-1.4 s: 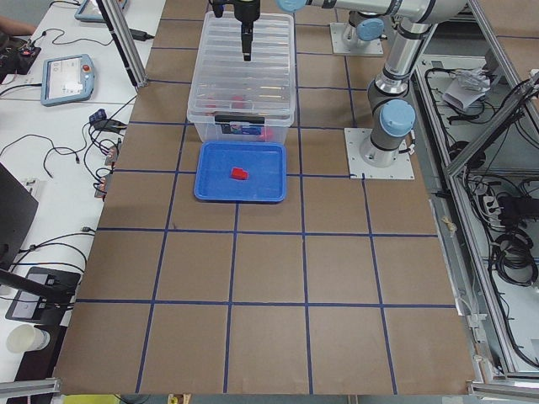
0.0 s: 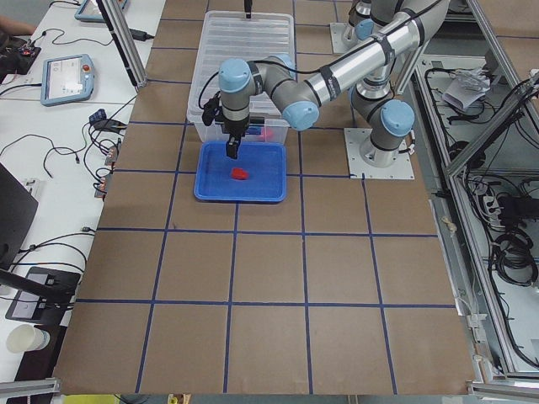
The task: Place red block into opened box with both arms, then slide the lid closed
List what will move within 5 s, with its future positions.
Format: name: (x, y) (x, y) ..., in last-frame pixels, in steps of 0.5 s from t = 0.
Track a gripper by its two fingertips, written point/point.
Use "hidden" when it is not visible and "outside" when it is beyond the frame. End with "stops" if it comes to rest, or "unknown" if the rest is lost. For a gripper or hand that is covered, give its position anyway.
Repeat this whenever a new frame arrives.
red block: (239, 173) (239, 173) (239, 173) (238, 173) (237, 172) (228, 147) (221, 116) (226, 88) (232, 94) hidden hidden
clear ribbed plastic lid: (244, 65) (245, 54) (246, 43) (246, 36) stops
robot's left gripper: (235, 158)/(242, 137) (236, 174)/(244, 155) (237, 181)/(242, 161) (237, 183)/(240, 165) (235, 177)/(237, 170) (226, 157)/(228, 148) (217, 122)/(220, 115) (224, 91)/(225, 84) (229, 98)/(230, 91) (236, 111)/(236, 105) (238, 121)/(238, 115)
robot's right gripper: (249, 19)/(250, 7) (248, 12)/outside (248, 5)/outside outside outside outside outside outside outside outside outside

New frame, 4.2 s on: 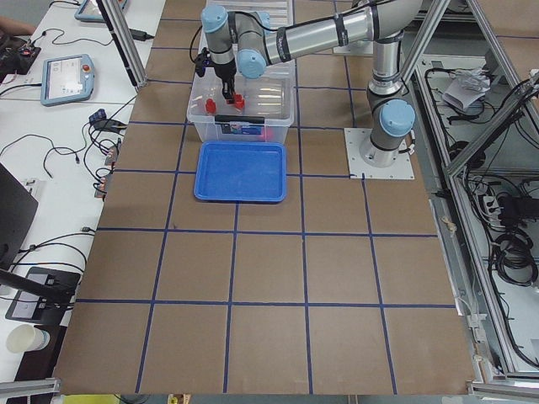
clear ribbed plastic lid: (247, 33) (247, 33) (247, 33) (247, 33) (247, 33) (247, 33) (247, 33) (247, 33) (247, 34) (246, 39) (246, 44)
robot's left gripper: (232, 103)/(233, 96) (238, 115)/(238, 109) (239, 123)/(239, 117) (237, 126)/(237, 116) (231, 110)/(232, 93) (233, 91)/(234, 74) (235, 73)/(236, 56) (235, 68)/(237, 51) (235, 71)/(237, 54) (237, 69)/(238, 52) (238, 65)/(239, 48)
robot's right gripper: outside outside outside outside outside outside outside outside outside outside (251, 2)/outside

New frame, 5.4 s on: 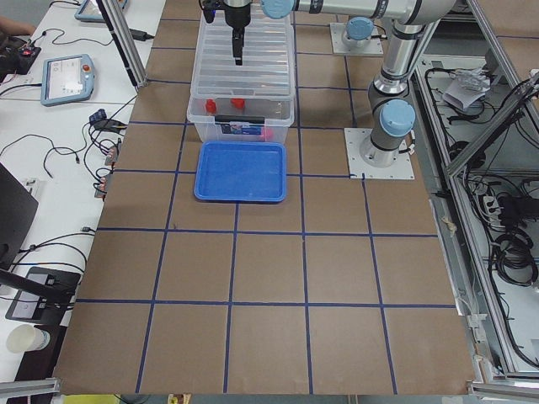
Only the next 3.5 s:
clear ribbed plastic lid: (245, 49) (245, 53) (244, 58) (244, 61) stops
robot's right gripper: (250, 8)/outside (250, 12)/(251, 2) (250, 13)/(251, 3) (249, 11)/(250, 0) outside outside stops

